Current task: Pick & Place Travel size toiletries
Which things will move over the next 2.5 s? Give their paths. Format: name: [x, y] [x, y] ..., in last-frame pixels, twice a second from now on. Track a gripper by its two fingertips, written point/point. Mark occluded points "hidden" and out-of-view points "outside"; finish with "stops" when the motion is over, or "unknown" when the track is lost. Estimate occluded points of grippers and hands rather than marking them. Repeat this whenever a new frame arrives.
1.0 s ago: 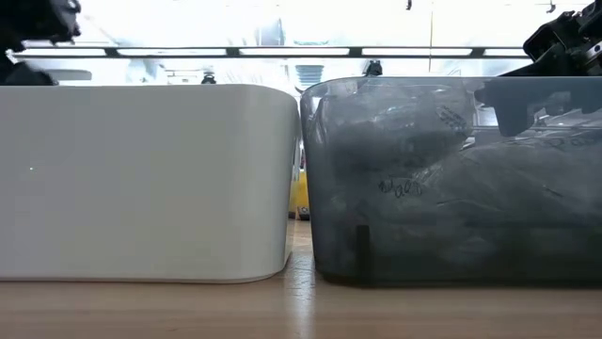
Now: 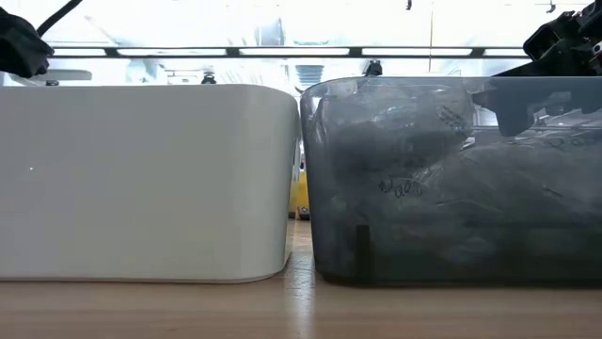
robot's left gripper: outside outside [28, 107]/outside [133, 76]/[105, 67] [125, 66]/[102, 56] [132, 54]/[113, 46]

